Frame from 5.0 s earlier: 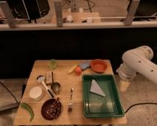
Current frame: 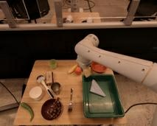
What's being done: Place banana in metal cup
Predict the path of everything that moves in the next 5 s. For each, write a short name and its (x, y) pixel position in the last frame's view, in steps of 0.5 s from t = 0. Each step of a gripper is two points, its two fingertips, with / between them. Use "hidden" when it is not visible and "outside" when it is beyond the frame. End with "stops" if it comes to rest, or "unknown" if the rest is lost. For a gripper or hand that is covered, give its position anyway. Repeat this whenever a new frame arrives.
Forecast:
robot's right gripper: (86, 77)/(77, 63) (83, 75)/(74, 62) (83, 74)/(74, 61) (80, 73)/(71, 60) (79, 73)/(70, 61) (79, 73)/(70, 61) (79, 73)/(71, 61) (80, 74)/(71, 62) (80, 74)/(72, 63) (80, 74)/(72, 63) (78, 74)/(69, 63)

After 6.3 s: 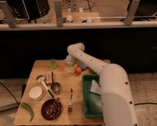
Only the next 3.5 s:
yellow banana: (73, 69) (73, 69) (73, 68) (73, 68) (74, 67) (74, 66) stops
robot's right gripper: (71, 73)/(63, 63) (72, 73)/(64, 63) (73, 73)/(66, 63) (74, 74)/(67, 63) (73, 72)/(69, 65) (72, 70)/(71, 68) (73, 68)/(72, 66) (74, 68)/(73, 66)

